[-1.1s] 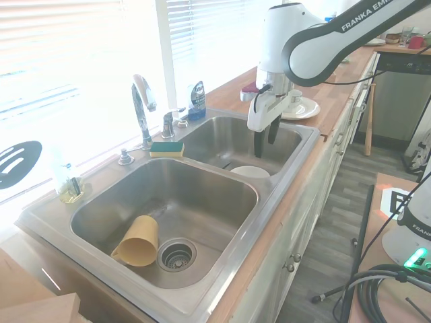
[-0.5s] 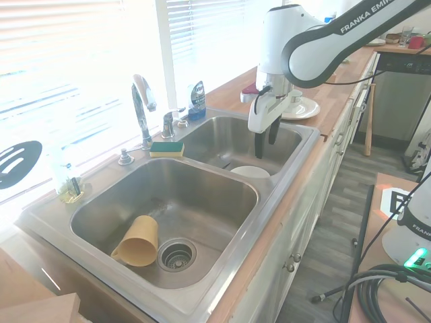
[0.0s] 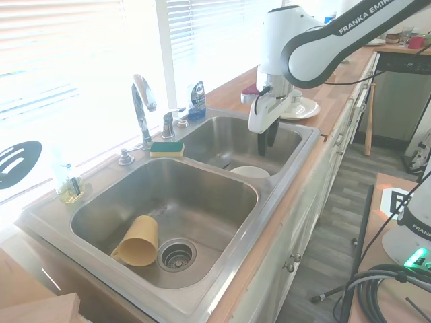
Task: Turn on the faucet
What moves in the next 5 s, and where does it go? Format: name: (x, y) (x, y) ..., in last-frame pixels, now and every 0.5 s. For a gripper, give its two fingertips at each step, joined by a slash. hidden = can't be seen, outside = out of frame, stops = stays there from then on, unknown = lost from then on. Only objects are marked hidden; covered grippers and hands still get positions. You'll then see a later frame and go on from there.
chrome faucet handle: (172, 113) (172, 113) (172, 113) (172, 113) (172, 113) (171, 112) (169, 111) (166, 110) stops
gripper: (271, 145)/(263, 156) (269, 148)/(265, 153) (245, 143)/(245, 143) (209, 133)/(209, 133) (191, 123)/(191, 123) (182, 123)/(182, 123) (171, 115)/(171, 115) (163, 101)/(163, 101) (165, 99)/(165, 99) (189, 130)/(189, 130) (220, 141)/(220, 141)

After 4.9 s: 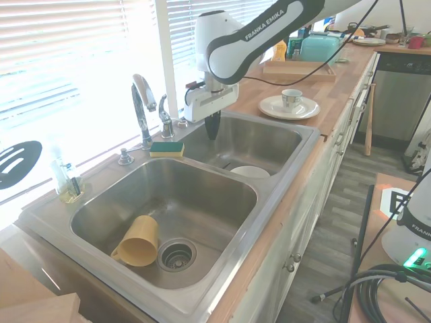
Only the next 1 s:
gripper: (213, 139)/(213, 139) (250, 148)/(250, 148) (271, 154)/(271, 154)

